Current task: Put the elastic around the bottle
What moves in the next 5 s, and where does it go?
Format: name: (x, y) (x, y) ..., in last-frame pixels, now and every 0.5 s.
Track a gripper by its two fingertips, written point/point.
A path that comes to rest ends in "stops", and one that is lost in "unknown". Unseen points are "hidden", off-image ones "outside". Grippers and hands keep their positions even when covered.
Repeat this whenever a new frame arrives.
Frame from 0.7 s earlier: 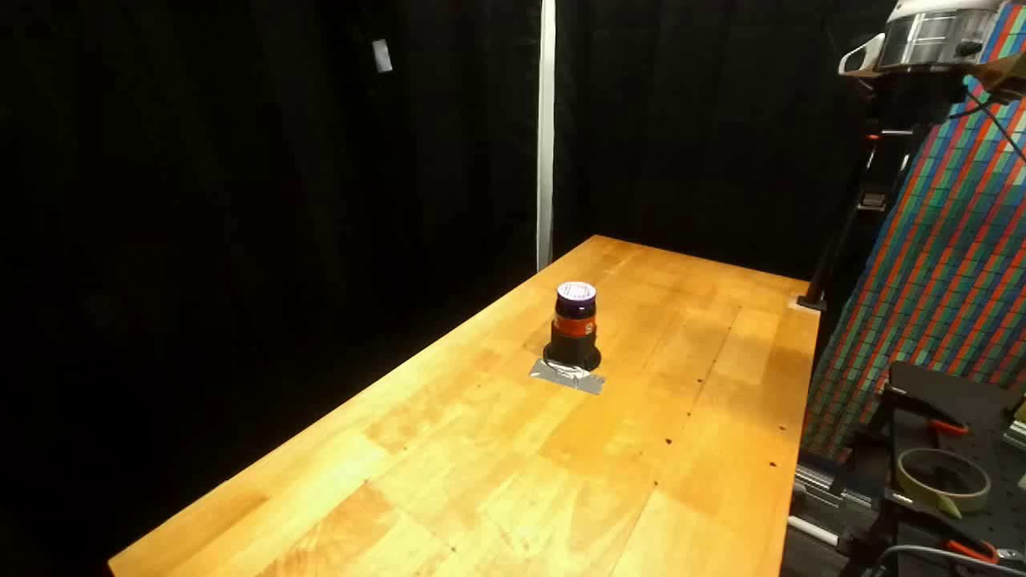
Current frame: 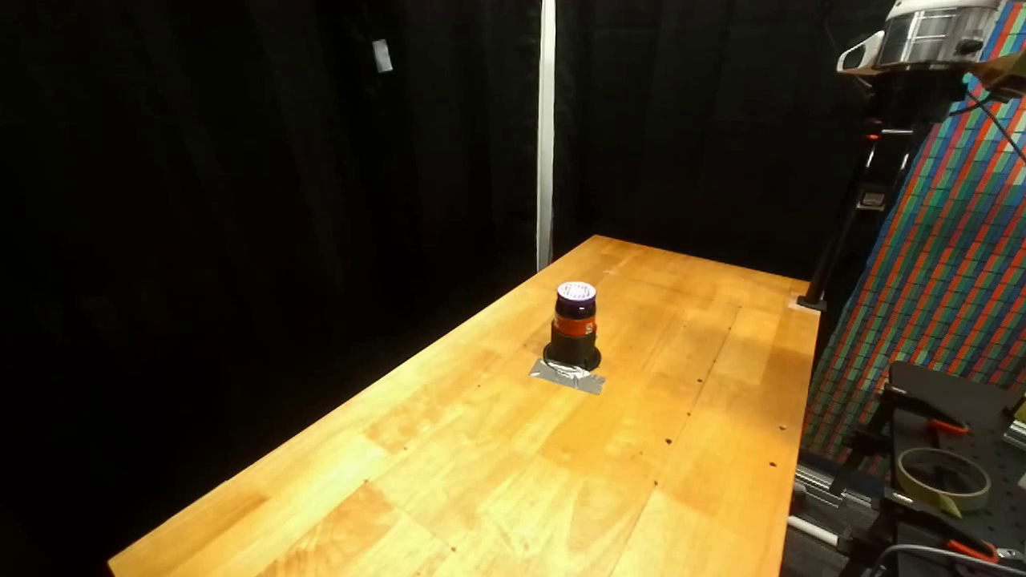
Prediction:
thin elastic band: (864, 194) (791, 219) (695, 252) (618, 272) (585, 279) (571, 284) (567, 287) (572, 299) (584, 303) (587, 307) (588, 312)
gripper: (866, 214)/(863, 224) (808, 216)/(811, 239) (688, 245)/(672, 278) (626, 261)/(601, 288) (595, 272)/(568, 296) (584, 277)/(557, 299) (579, 279)/(551, 300) (585, 298)/(558, 316) (601, 298)/(575, 315) (621, 319)/(597, 333) (611, 319)/(586, 334)

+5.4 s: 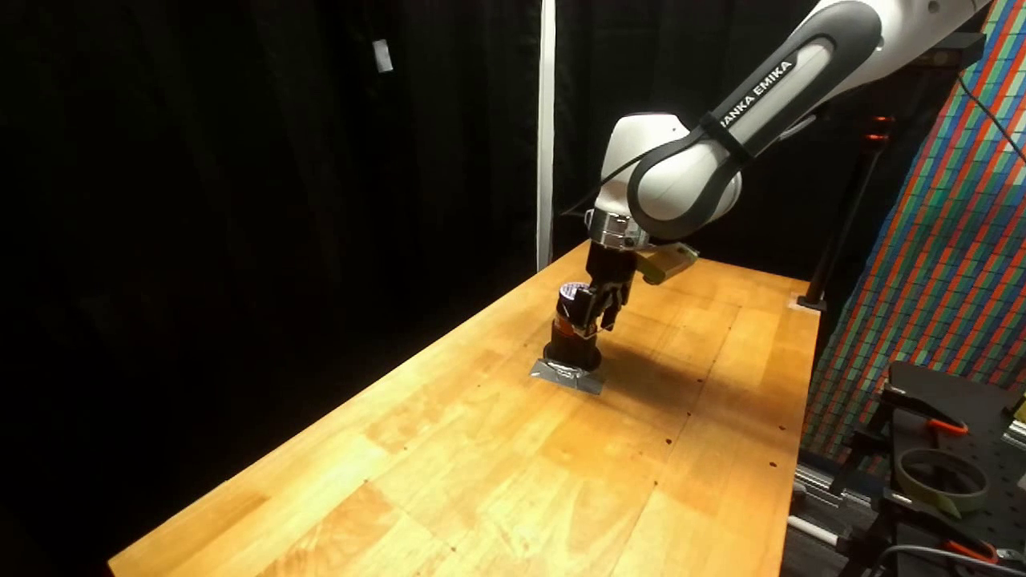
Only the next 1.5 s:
gripper: (605, 329)/(581, 346) (614, 325)/(601, 335) (609, 318)/(609, 319) (621, 292)/(621, 292)

